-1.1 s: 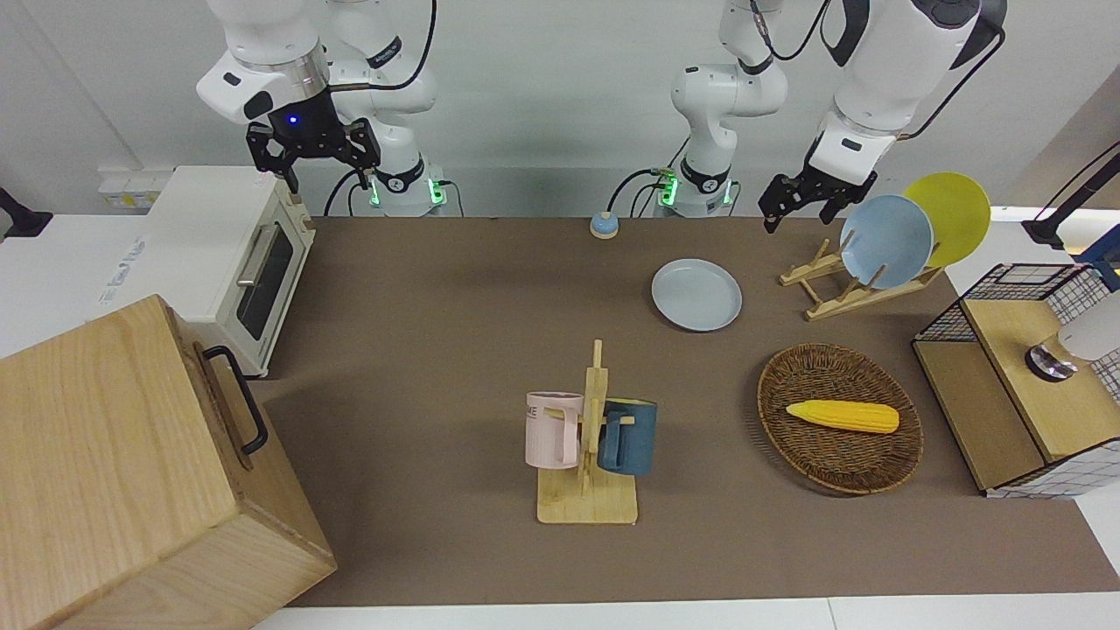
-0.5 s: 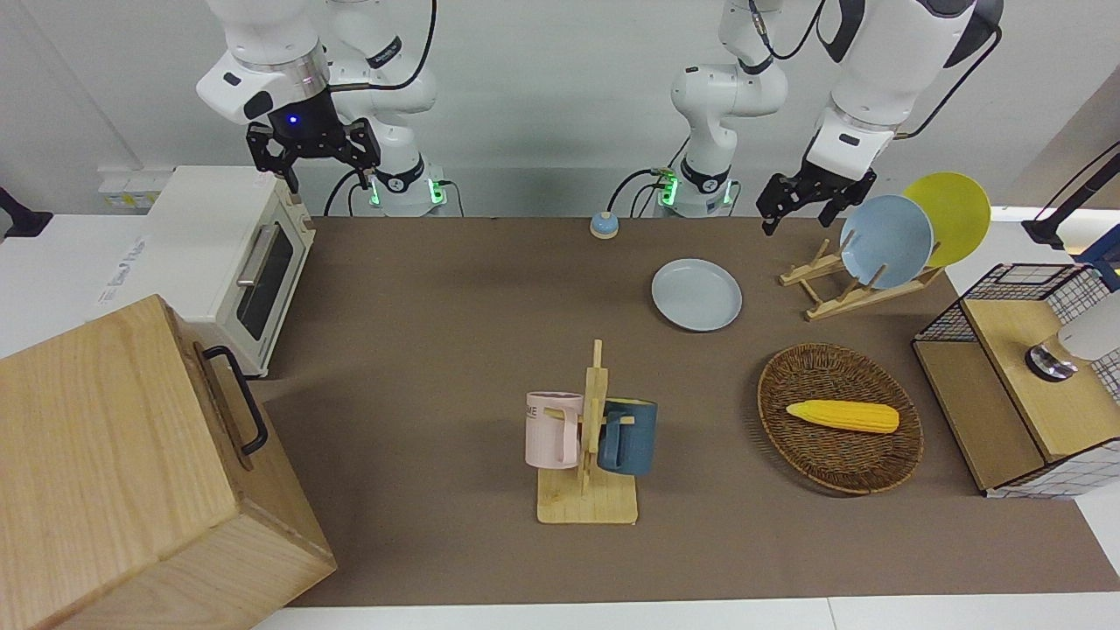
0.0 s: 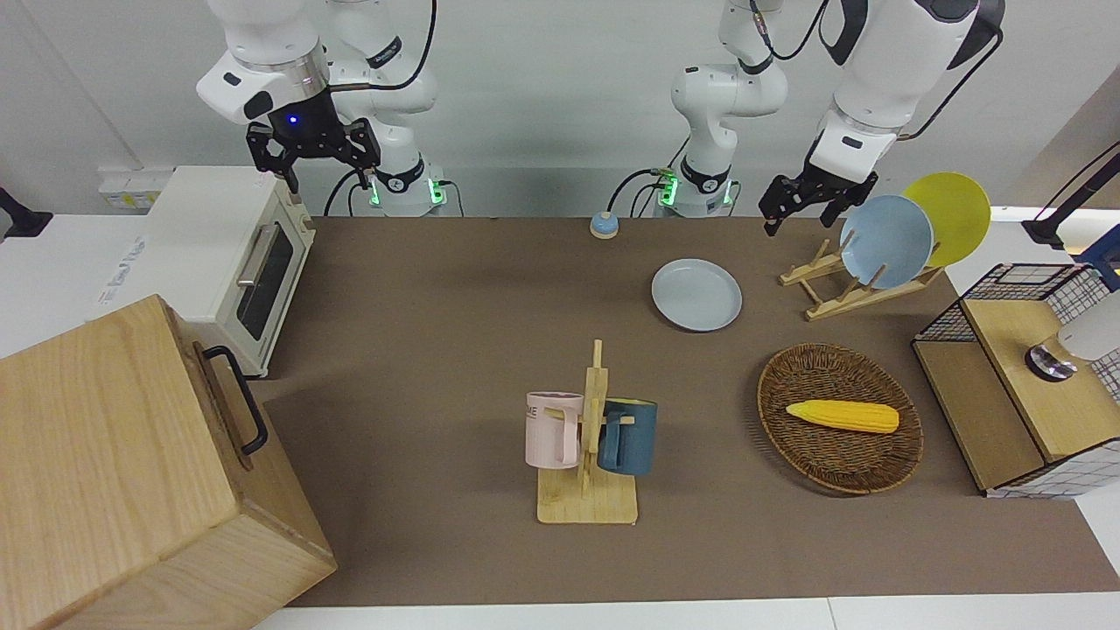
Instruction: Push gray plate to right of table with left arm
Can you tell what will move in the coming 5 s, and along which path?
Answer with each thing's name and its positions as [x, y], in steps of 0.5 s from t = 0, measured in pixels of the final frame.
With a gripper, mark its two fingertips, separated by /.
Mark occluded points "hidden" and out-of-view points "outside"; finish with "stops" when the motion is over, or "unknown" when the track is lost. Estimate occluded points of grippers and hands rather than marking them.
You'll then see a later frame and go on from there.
gray plate: [697, 294] [697, 294] [697, 294] [697, 294] [697, 294] [695, 294] [689, 296] [683, 297] [662, 299] [628, 302] [595, 305]
robot's left gripper: [771, 232]/[823, 223] [763, 248]/[811, 238] [769, 265]/[813, 256] [749, 283]/[789, 274] [733, 290]/[769, 282] [723, 288]/[750, 284] [728, 287]/[738, 286] [730, 288]/[731, 288] [706, 289]/[707, 289] [667, 291]/[668, 291] [639, 294]/[640, 294]

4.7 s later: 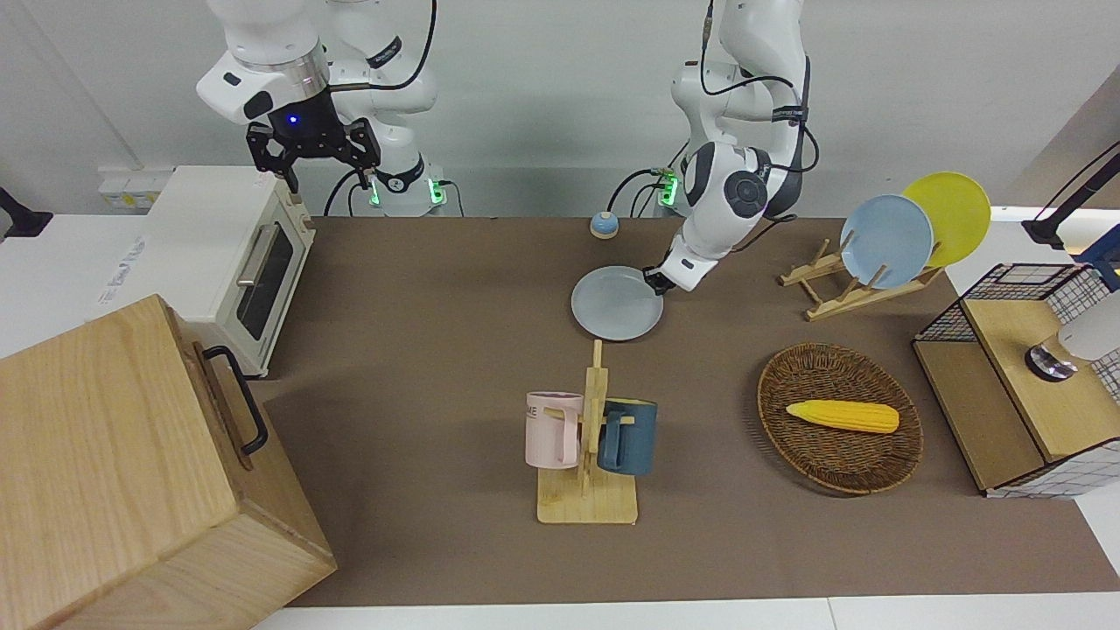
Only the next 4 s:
gray plate: [616, 303] [577, 308] [547, 310] [522, 311] [511, 310] stops
robot's left gripper: [658, 291]/[659, 291] [619, 295]/[621, 295] [588, 299]/[589, 298] [557, 295]/[558, 295] [545, 298]/[566, 296] [593, 303]/[635, 298] [697, 307]/[742, 299] [756, 281]/[803, 272] [800, 244]/[852, 237]

